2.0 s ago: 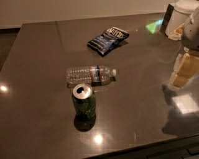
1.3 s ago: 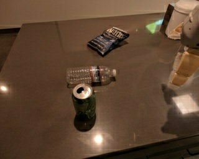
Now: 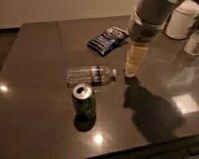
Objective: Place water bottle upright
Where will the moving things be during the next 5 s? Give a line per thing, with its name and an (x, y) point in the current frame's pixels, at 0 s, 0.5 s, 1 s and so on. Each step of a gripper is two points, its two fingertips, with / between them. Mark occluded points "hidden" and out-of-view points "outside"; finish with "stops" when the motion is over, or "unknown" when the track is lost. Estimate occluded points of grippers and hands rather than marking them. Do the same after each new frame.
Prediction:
clear plastic water bottle: (90, 75) (90, 75) (90, 75) (90, 75) (90, 75) (91, 74) (91, 73) (91, 67) (92, 57) (88, 50) (83, 48)
robot gripper: (129, 75)/(128, 61) (120, 75)/(118, 57) (112, 77)/(110, 57) (107, 83)/(105, 58) (104, 87)/(102, 59) (101, 85)/(100, 62) (99, 80)/(99, 65) (100, 73)/(99, 59) (102, 62)/(99, 49) (101, 55)/(93, 40) (98, 50)/(87, 35)

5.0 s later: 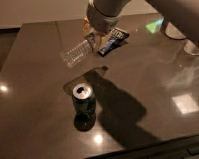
clear plastic water bottle: (83, 48) (84, 46) (82, 44) (86, 41) (90, 37) (90, 33) (89, 31) (86, 31) (86, 29) (84, 27) (82, 25)
robot gripper: (98, 50)/(87, 35) (97, 48)/(87, 34) (95, 46)/(86, 32) (98, 42)/(88, 30) (101, 36)/(89, 26) (100, 31)/(88, 23) (99, 28)/(86, 21) (94, 23)/(81, 20) (92, 20)/(79, 20) (85, 18)/(82, 18) (79, 16)/(85, 16)

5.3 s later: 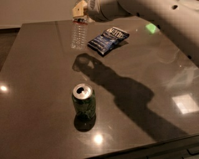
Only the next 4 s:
clear plastic water bottle: (80, 24) (77, 27) (73, 30) (70, 32) (68, 40) (69, 43) (69, 44) (66, 49) (63, 54)
robot gripper: (75, 15)/(87, 15) (71, 19)/(81, 17) (67, 24)/(76, 20) (64, 29)/(72, 22) (63, 38)/(70, 30) (63, 41)/(71, 32) (63, 43)/(71, 34) (60, 49)/(76, 31) (57, 56)/(81, 28)

